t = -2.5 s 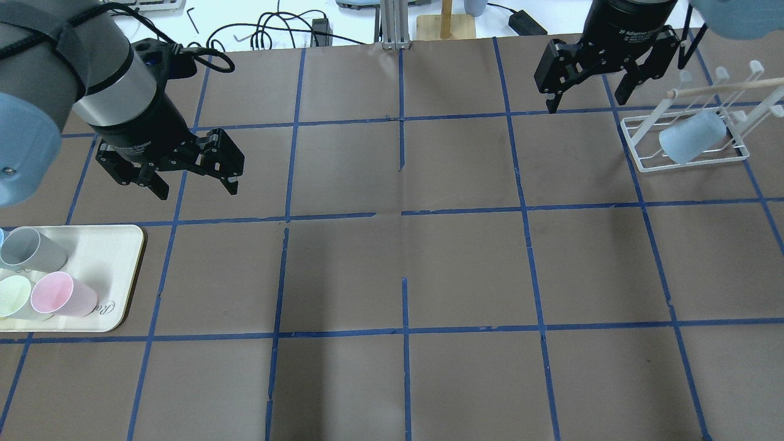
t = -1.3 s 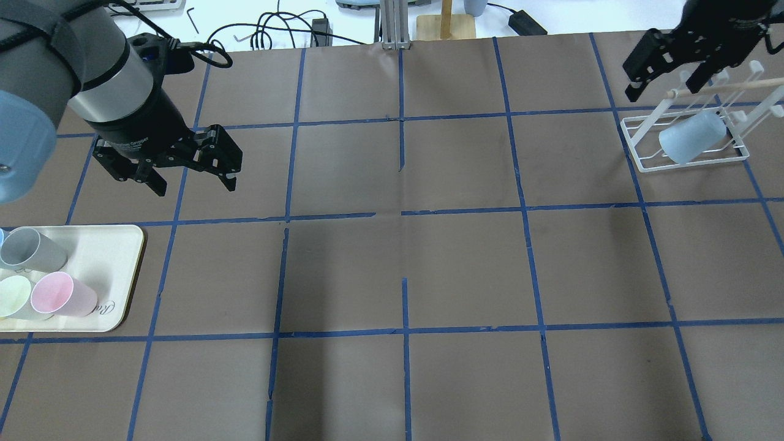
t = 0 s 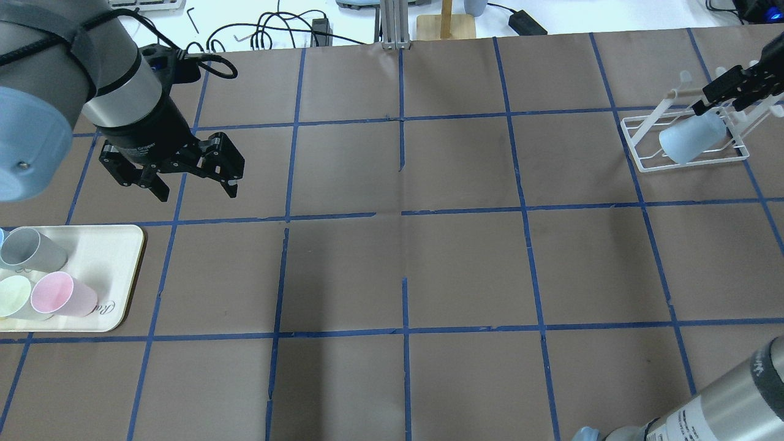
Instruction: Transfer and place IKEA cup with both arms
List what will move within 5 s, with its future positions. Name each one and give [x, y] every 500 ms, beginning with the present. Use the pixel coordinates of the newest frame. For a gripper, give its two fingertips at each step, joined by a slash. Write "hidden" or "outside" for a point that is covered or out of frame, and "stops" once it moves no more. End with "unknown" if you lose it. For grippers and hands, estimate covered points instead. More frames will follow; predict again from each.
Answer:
light blue cup: [692, 137] [692, 137] [692, 137] [693, 137] [694, 137] [693, 137] [696, 137] [695, 138] [696, 134] [715, 120] [741, 100]
robot's left gripper: [170, 196]/[232, 192] [170, 196]/[231, 192] [169, 196]/[232, 192] [169, 196]/[231, 192] [171, 197]/[233, 192] [175, 200]/[237, 197] [185, 215]/[247, 214] [191, 220]/[252, 219] [199, 213]/[259, 208] [245, 195]/[298, 178] [294, 150]/[323, 104]
robot's right gripper: [698, 110]/[736, 106] [695, 119]/[732, 117] [694, 125]/[731, 123] [693, 124]/[732, 126] [690, 121]/[729, 130] [687, 123]/[726, 133] [692, 125]/[732, 133] [689, 125]/[725, 133] [691, 126]/[719, 132] [710, 110]/[740, 114] [753, 83]/outside

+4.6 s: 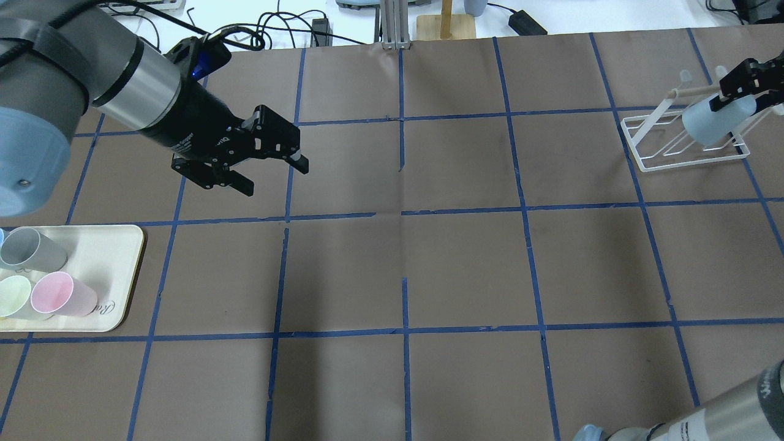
light blue cup: [718, 118] [747, 97] [662, 84] [564, 71] [467, 81] [422, 87] [401, 98] [394, 108] [387, 117] [377, 116] [365, 109]
robot's left gripper: [255, 188]/[305, 167] [303, 144]/[328, 94] [345, 134]/[343, 73] [357, 127]/[345, 64] [361, 121]/[346, 57] [363, 115]/[346, 50] [369, 107]/[348, 39] [395, 116]/[376, 46] [398, 113]/[378, 43] [400, 96]/[389, 53] [389, 87]/[378, 50]
robot's right gripper: [716, 105]/[748, 109] [754, 80]/outside [688, 59]/[722, 55] [571, 59]/[590, 50] [478, 82]/[487, 67] [438, 91]/[443, 74] [414, 103]/[419, 82] [397, 111]/[402, 88] [398, 115]/[403, 92] [405, 114]/[412, 83] [433, 101]/[441, 73]

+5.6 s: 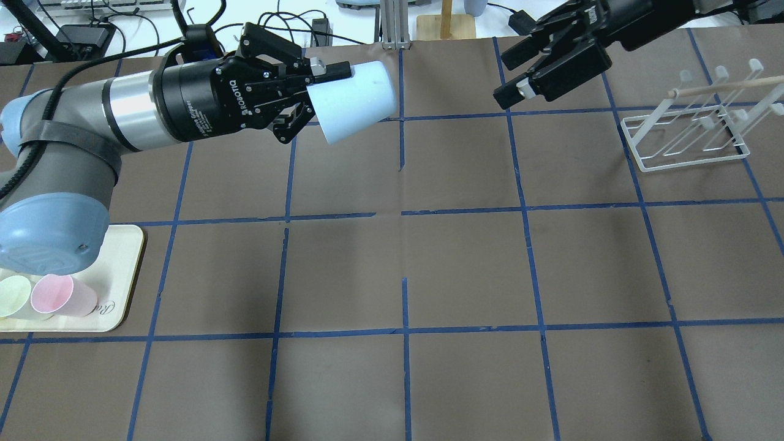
light blue cup: [352, 102] [309, 124] [256, 147] [190, 184] [105, 209] [83, 215] [74, 216] [69, 222] [66, 231] [76, 240] [84, 245]
robot's left gripper: [352, 75]/[351, 72] [316, 101]/[316, 98] [275, 126]/[276, 124] [206, 175]/[208, 174] [124, 208]/[125, 208] [105, 211]/[107, 211] [89, 218]/[91, 218] [92, 220]/[93, 220] [84, 232]/[86, 232] [89, 240]/[91, 240] [79, 241]/[100, 244]
robot's right gripper: [496, 100]/[504, 65] [578, 104]/[591, 65] [582, 99]/[619, 65] [535, 110]/[589, 89] [537, 84]/[597, 75] [544, 79]/[607, 74] stops

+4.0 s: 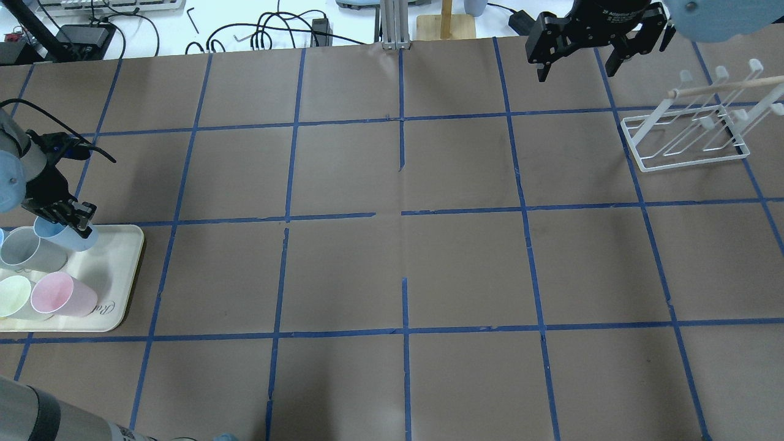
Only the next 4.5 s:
light blue cup: [66, 232] [76, 240] [84, 245] stops
robot's left gripper: [85, 233]/[86, 233] [90, 240]/[91, 240] [78, 241]/[101, 245] [58, 224]/[101, 228] [81, 175]/[131, 175] [140, 163]/[198, 160] [175, 191]/[237, 192] [168, 210]/[231, 214] [169, 206]/[232, 209] [170, 201]/[233, 203]
robot's right gripper: [543, 77]/[606, 73] [545, 78]/[608, 73] [544, 78]/[607, 73] [544, 78]/[607, 74] [546, 76]/[610, 72] [547, 78]/[610, 74] [548, 78]/[611, 74] [544, 83]/[609, 80] [550, 111]/[617, 110] [545, 108]/[613, 108]

